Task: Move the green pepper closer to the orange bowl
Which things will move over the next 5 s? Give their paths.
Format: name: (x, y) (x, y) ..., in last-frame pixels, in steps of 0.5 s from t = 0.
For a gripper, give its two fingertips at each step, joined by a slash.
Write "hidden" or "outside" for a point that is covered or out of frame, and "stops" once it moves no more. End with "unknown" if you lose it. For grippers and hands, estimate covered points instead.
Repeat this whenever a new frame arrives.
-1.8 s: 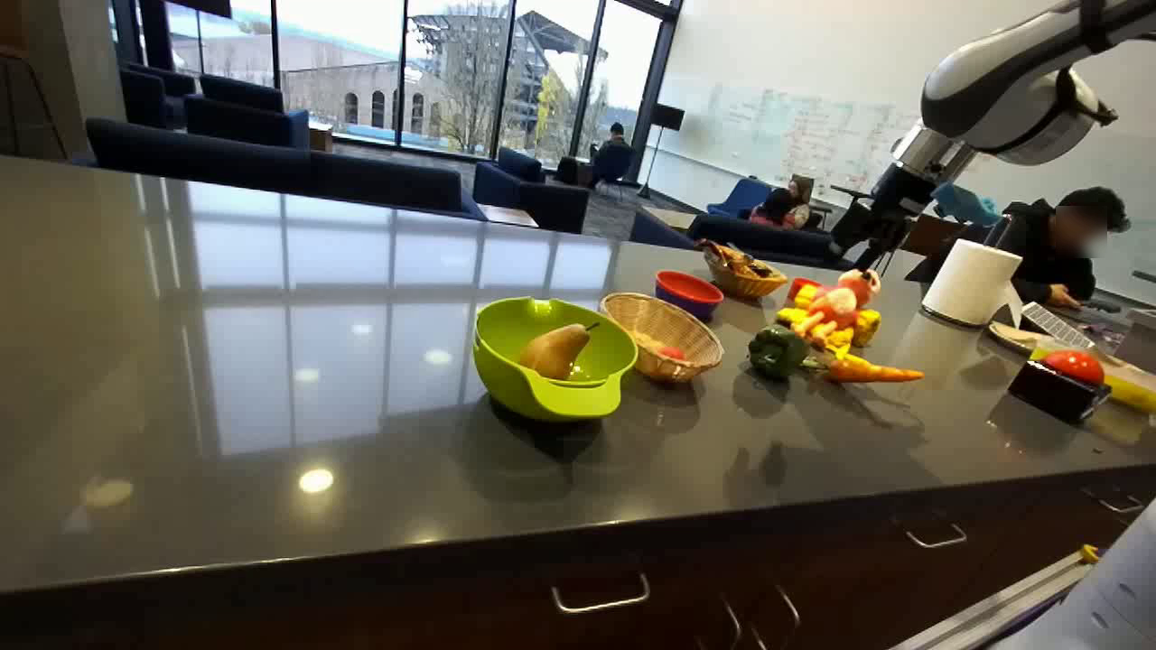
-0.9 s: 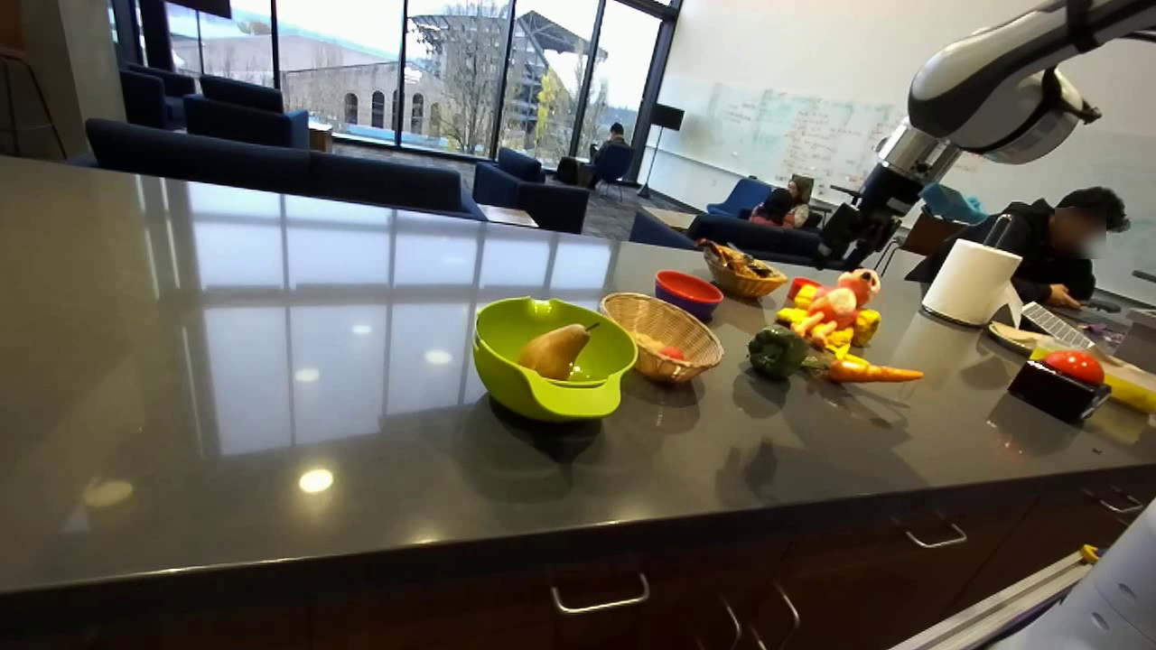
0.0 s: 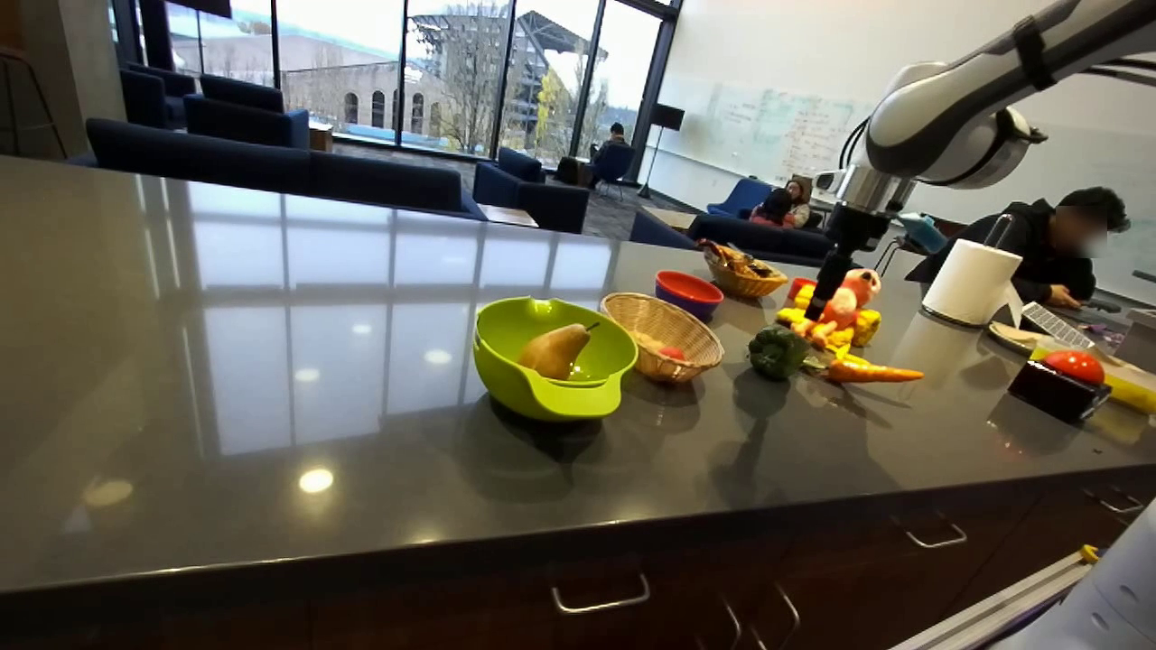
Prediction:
gripper: (815, 306)/(810, 321) (810, 302)/(826, 325) (793, 298)/(827, 325) (766, 305)/(814, 332) (767, 317)/(823, 341) (753, 325)/(809, 348) (746, 344)/(801, 366) (746, 355)/(797, 374) (755, 368)/(774, 375) (757, 367)/(766, 371) (753, 344)/(762, 348)

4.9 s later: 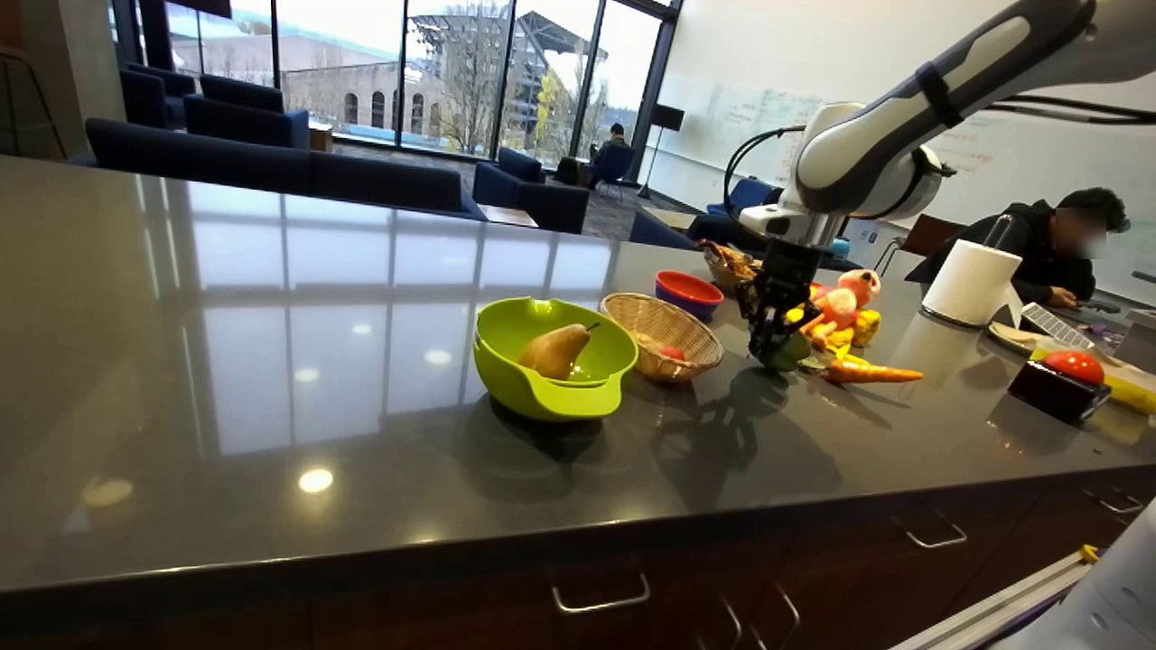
green bell pepper: (780, 345) (777, 310) (767, 284) (758, 267) (765, 256) (781, 230) (784, 244) (769, 262) (750, 272) (750, 275) (755, 282)
gripper: (753, 349)/(762, 353) (749, 310)/(757, 314) (740, 265)/(745, 270) (735, 244)/(736, 250) (749, 237)/(747, 241) (776, 208)/(771, 212) (799, 210)/(793, 213) (765, 245)/(759, 248) (746, 249)/(740, 252) (752, 261)/(746, 264) (768, 281)/(762, 284)

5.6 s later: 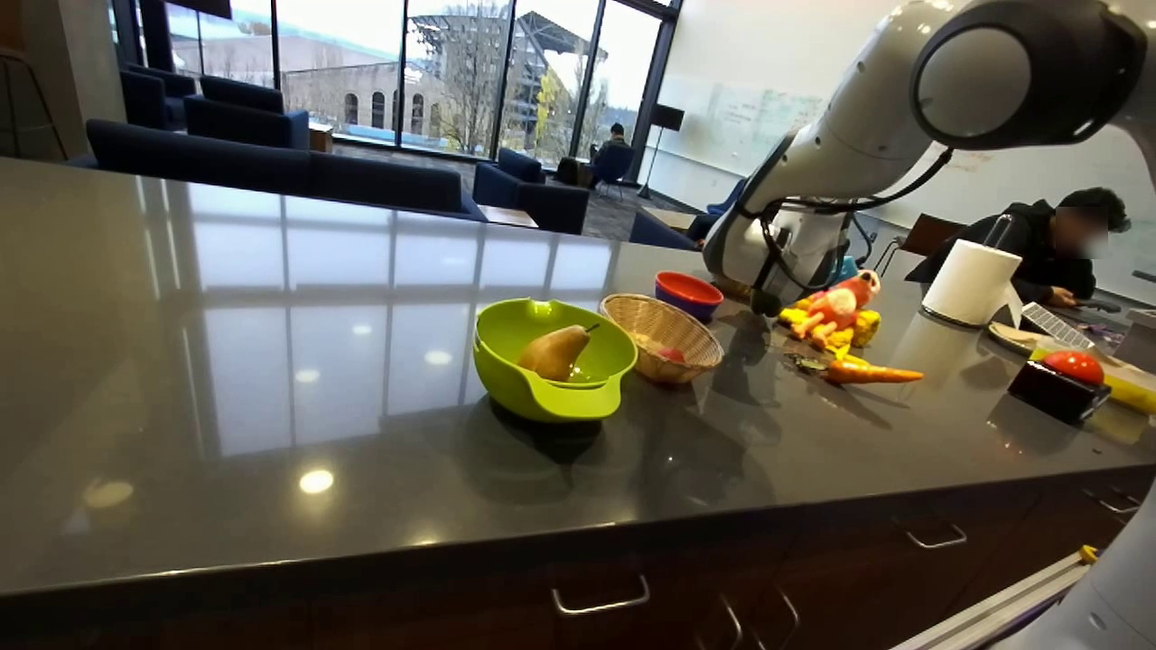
gripper: (771, 272)/(764, 275) (759, 271)/(749, 275) (765, 262)/(737, 274) (775, 253)/(737, 269) (780, 264)/(741, 280) (783, 264)/(742, 278) (784, 267)/(747, 277) (774, 273)/(746, 279) (755, 273)/(751, 274) (763, 263)/(748, 265) (738, 257)/(736, 258)

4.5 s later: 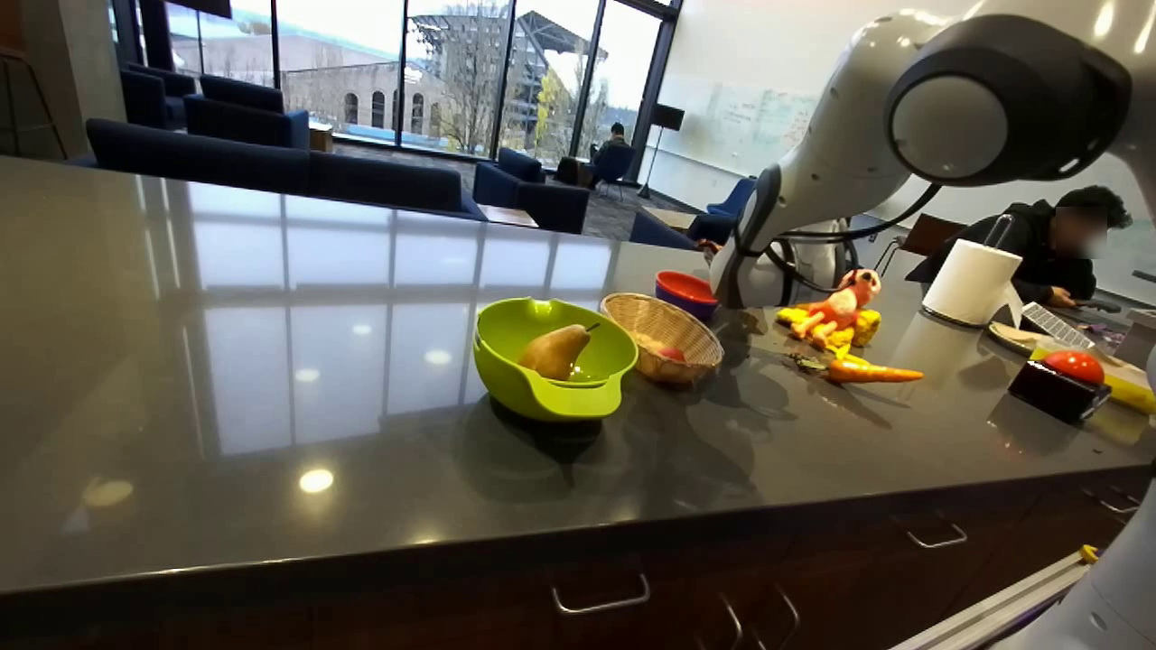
green bell pepper: hidden hidden hidden hidden hidden (728, 280) (738, 287) (754, 299) (766, 308) (754, 302) (759, 311)
gripper: (762, 263)/(749, 264) (737, 257)/(734, 257) (751, 259)/(748, 259) (769, 278)/(762, 278) (762, 278)/(733, 278) (765, 271)/(723, 268) (770, 266)/(729, 262) (791, 280)/(751, 275) (798, 291)/(761, 289) (772, 276)/(738, 276) (795, 292)/(757, 296)

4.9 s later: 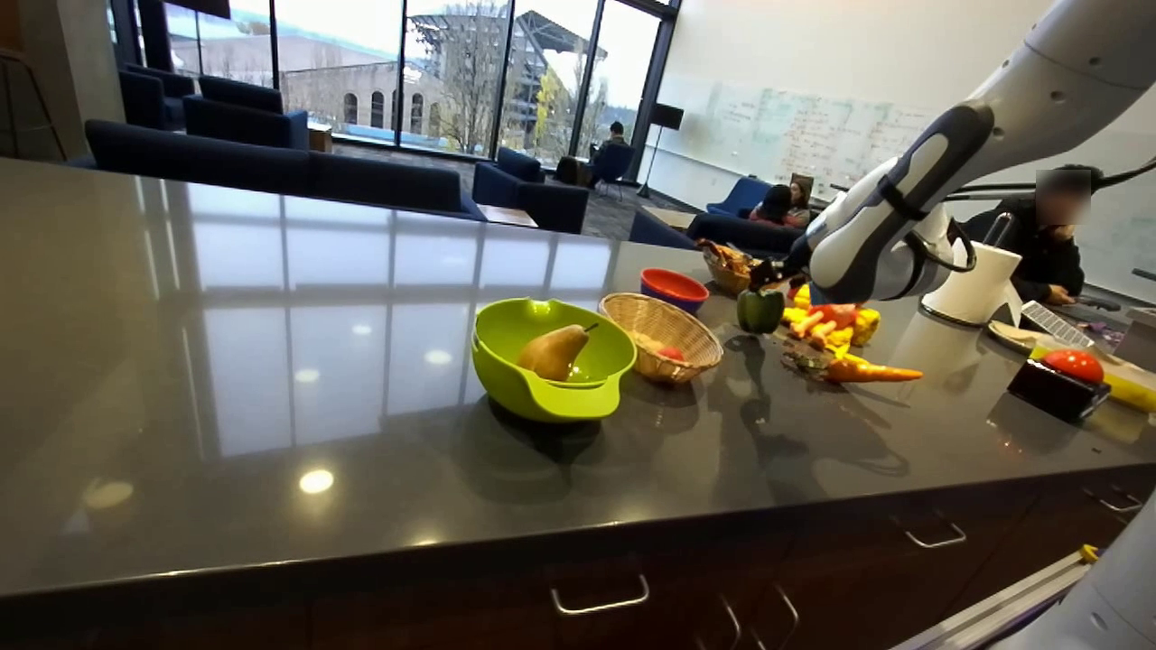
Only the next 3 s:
gripper: (790, 288)/(753, 291) (795, 299)/(758, 305) (776, 283)/(758, 286) (768, 273)/(767, 273) (773, 288)/(754, 290) stops

